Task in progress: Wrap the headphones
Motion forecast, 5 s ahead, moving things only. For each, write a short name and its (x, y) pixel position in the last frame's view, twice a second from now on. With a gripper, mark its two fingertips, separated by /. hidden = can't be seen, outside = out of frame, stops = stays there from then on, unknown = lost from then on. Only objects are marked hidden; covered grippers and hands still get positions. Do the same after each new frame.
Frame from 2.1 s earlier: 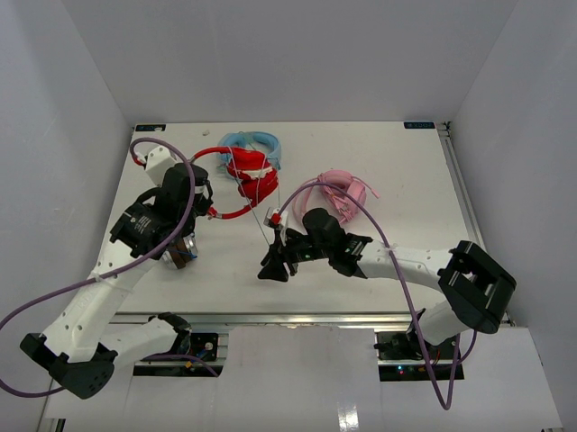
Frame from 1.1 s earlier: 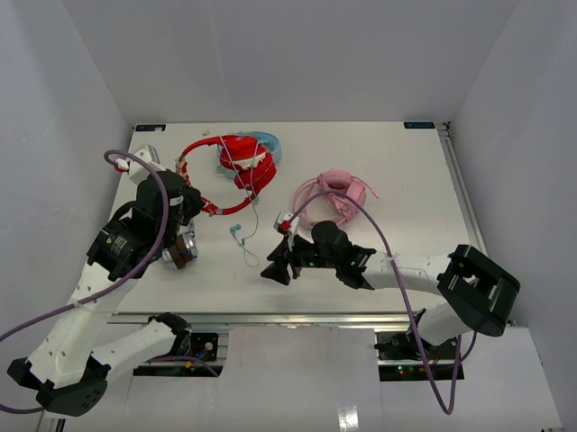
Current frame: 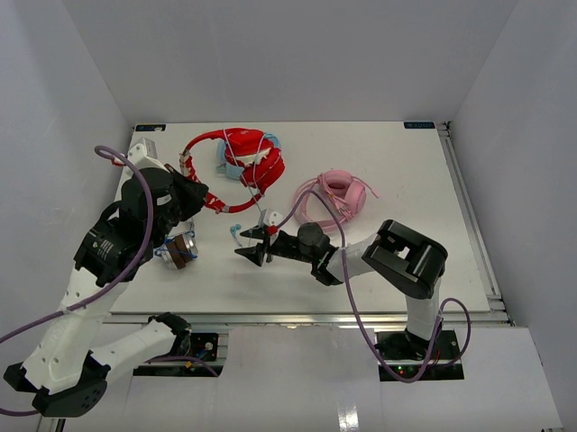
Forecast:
red headphones with light blue cable: (239, 166) (238, 173) (229, 182) (235, 199) (249, 244) (259, 275) (261, 267) (253, 243) (227, 223) (216, 214) (219, 211)
robot's left gripper: (204, 187)/(205, 186) (206, 192)/(206, 191) (201, 197)/(202, 196) (207, 205)/(208, 205) (224, 235)/(224, 235) (229, 254)/(230, 254) (231, 253)/(232, 253) (218, 228)/(219, 228) (195, 215)/(195, 215) (177, 212)/(178, 212) (170, 209)/(170, 208)
robot's right gripper: (234, 250)/(239, 234) (248, 243)/(248, 242) (257, 238)/(257, 238) (267, 231)/(267, 231) (283, 204)/(283, 204) (292, 169)/(292, 169) (300, 152)/(301, 152) (316, 153)/(316, 153) (322, 157)/(322, 157) (327, 159)/(327, 159) (329, 163)/(329, 163)

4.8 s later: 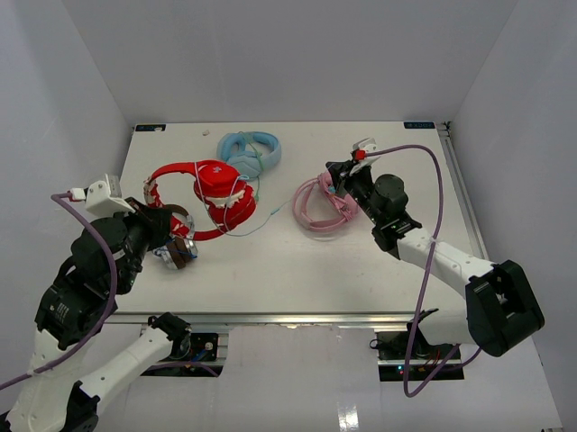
red headphones with light blue cable: (207, 197) (243, 238) (268, 261) (286, 262) (292, 257) (285, 243) (276, 223) (269, 208) (265, 197) stops
robot's left gripper: (168, 208)/(169, 208) (198, 223)/(199, 223) (235, 247)/(235, 247) (260, 248)/(260, 248) (262, 246)/(263, 246) (249, 236)/(250, 236) (238, 221)/(238, 221) (229, 213)/(229, 213) (225, 210)/(225, 209) (234, 206)/(234, 206) (232, 215)/(232, 215)
robot's right gripper: (328, 163)/(328, 163) (335, 159)/(336, 159) (337, 142)/(338, 142) (324, 138)/(325, 138) (315, 141)/(315, 141) (296, 165)/(296, 165) (278, 198)/(278, 198) (277, 238)/(277, 238) (285, 251)/(285, 251) (283, 243)/(283, 242) (287, 235)/(288, 235)

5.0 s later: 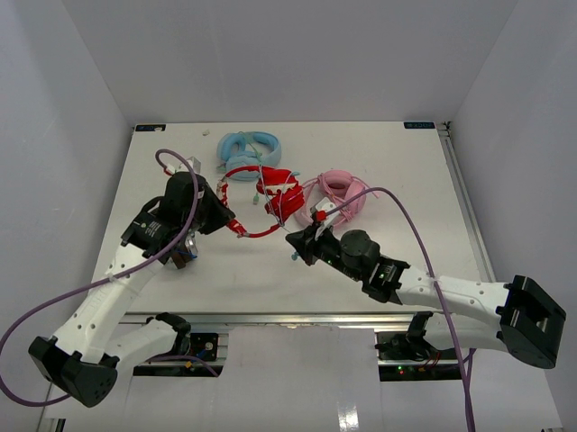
red headphones with light blue cable: (267, 198) (263, 202) (261, 205) (261, 207) (267, 212) (272, 216) (277, 220) (290, 234) (290, 247) stops
robot's left gripper: (232, 215)/(233, 214) (232, 222)/(232, 222) (231, 226)/(231, 226) (232, 229)/(233, 228) (236, 231)/(237, 231) (241, 231)/(241, 231) (247, 232)/(248, 232) (264, 233)/(265, 233) (272, 227)/(272, 227) (278, 222)/(278, 223) (286, 219)/(286, 219)
robot's right gripper: (286, 236)/(287, 235) (288, 234)/(290, 232) (281, 242)/(284, 238) (274, 247)/(280, 240) (274, 249)/(282, 239) (279, 255)/(288, 244) (287, 253)/(290, 249) (304, 243)/(308, 239) (305, 262)/(308, 258) (307, 272)/(310, 268) (308, 272)/(311, 268)

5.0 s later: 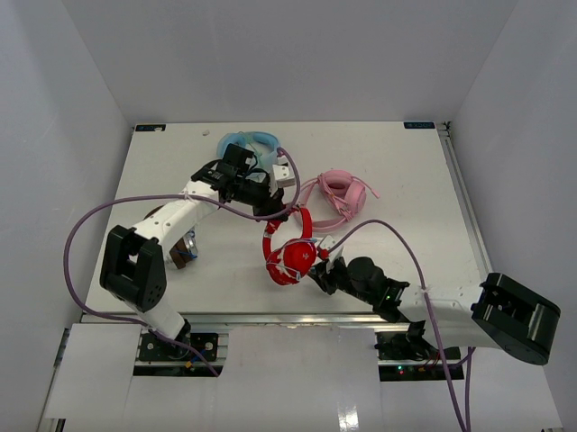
red headphones with light blue cable: (289, 249) (290, 251) (287, 256) (287, 257) (292, 259) (294, 260) (290, 260) (296, 259) (288, 259) stops
robot's left gripper: (287, 217)/(288, 218) (290, 219)/(290, 219) (291, 224)/(291, 225) (290, 225)/(290, 225) (293, 225)/(293, 226) (289, 226)/(289, 227) (286, 226)/(286, 227) (287, 227)/(288, 229) (284, 221)/(286, 239) (289, 200)/(297, 224) (278, 161)/(304, 175)
robot's right gripper: (307, 271)/(310, 268) (305, 255)/(308, 251) (302, 255)/(305, 251) (302, 259)/(305, 256) (311, 262)/(315, 260) (314, 263)/(318, 261) (316, 258)/(323, 256) (321, 256)/(333, 253) (332, 256)/(346, 254) (333, 253)/(347, 251) (326, 240)/(346, 235)

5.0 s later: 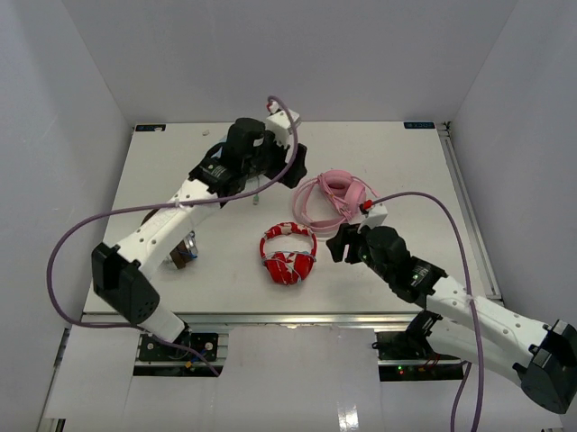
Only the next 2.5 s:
robot's left gripper: (280, 157)/(306, 173) (251, 225)/(277, 229) (246, 230)/(271, 235) stops
robot's right gripper: (327, 241)/(346, 238) (323, 234)/(350, 226) (328, 241)/(354, 234) stops

